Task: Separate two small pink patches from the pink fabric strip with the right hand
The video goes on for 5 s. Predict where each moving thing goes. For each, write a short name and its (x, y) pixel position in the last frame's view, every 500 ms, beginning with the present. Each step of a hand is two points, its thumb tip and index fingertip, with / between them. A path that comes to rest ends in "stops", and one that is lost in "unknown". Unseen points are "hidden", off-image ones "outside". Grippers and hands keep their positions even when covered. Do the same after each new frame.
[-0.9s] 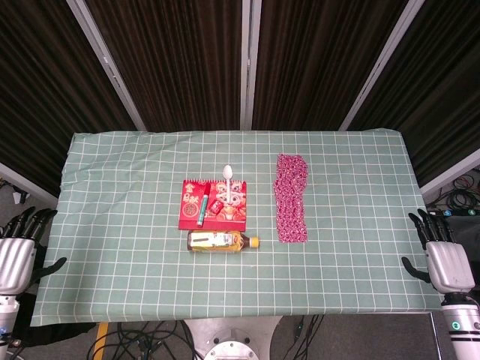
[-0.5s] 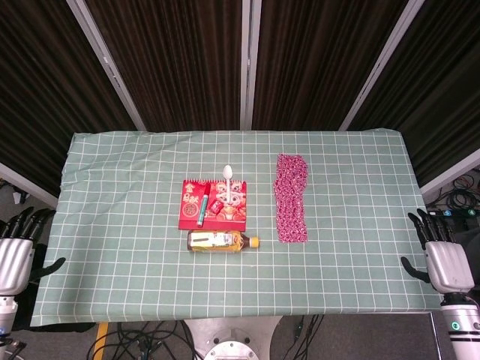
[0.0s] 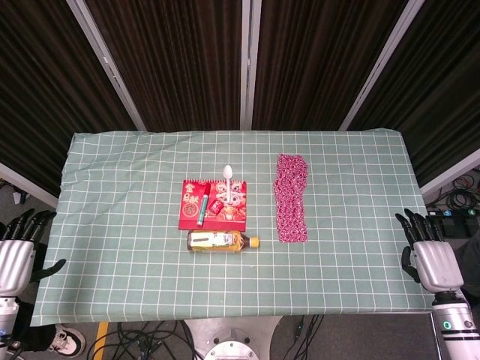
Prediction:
pink patterned card: (293, 232) (293, 232) (293, 232) (293, 232) (297, 232) (312, 232) (332, 234) (340, 236) stops
pink patterned card: (293, 230) (293, 230) (293, 230) (293, 230) (293, 230) (293, 230) (293, 230) (293, 230) (293, 230) (293, 232) (293, 242)
left robot hand: (65, 260)/(55, 213) (63, 262)/(54, 214) (56, 261)/(45, 214) (51, 261)/(39, 214) (48, 262)/(35, 215) (51, 262)/(39, 215) (52, 263)/(41, 216) (52, 263)/(40, 216) (49, 263)/(36, 215) stops
right robot hand: (407, 247)/(396, 214) (387, 258)/(371, 227) (345, 257)/(328, 231) (317, 254)/(301, 231) (316, 254)/(301, 232) (330, 255)/(316, 232) (349, 259)/(336, 234) (341, 255)/(327, 230) (324, 251)/(308, 227) (312, 252)/(296, 229) (312, 261)/(296, 239)

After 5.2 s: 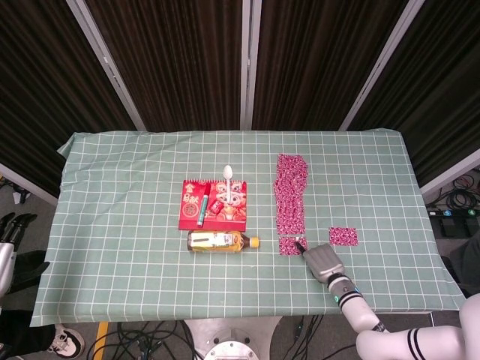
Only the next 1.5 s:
pink patterned card: (293, 246) (281, 261) (279, 268) (280, 268)
right robot hand: (312, 265)/(296, 243) (303, 281)/(285, 259) (307, 272)/(288, 249) (356, 248)/(344, 217)

